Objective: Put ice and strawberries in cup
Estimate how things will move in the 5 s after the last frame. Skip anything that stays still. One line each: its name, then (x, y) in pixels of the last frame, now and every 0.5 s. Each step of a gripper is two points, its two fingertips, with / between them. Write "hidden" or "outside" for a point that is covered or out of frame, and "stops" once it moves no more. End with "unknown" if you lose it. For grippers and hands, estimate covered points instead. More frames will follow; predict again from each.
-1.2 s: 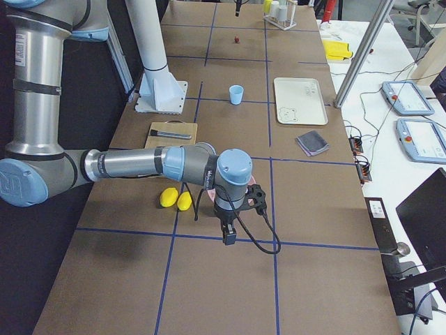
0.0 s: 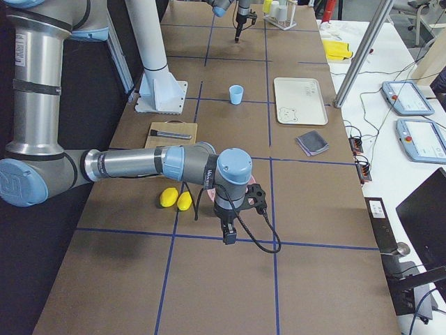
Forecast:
small red strawberry: (237, 40) (239, 42) (241, 44) (240, 56) (236, 72) (236, 79) (236, 84) hidden hidden hidden hidden
robot's left gripper: (238, 35)/(236, 41) (237, 38)/(236, 41) (237, 41)/(236, 43) (239, 56)/(239, 58) (232, 75)/(232, 77) (232, 84)/(232, 85) (234, 85)/(234, 86) (236, 79)/(237, 84) (242, 53)/(239, 60) (244, 14)/(239, 21) outside

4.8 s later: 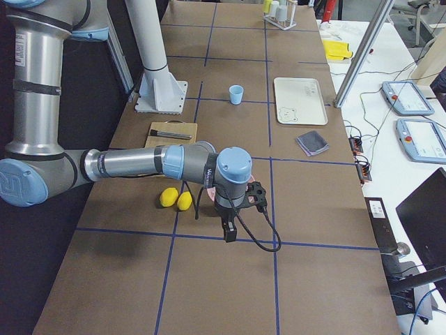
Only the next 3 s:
robot's left gripper: outside/(241, 0) outside outside outside outside stops

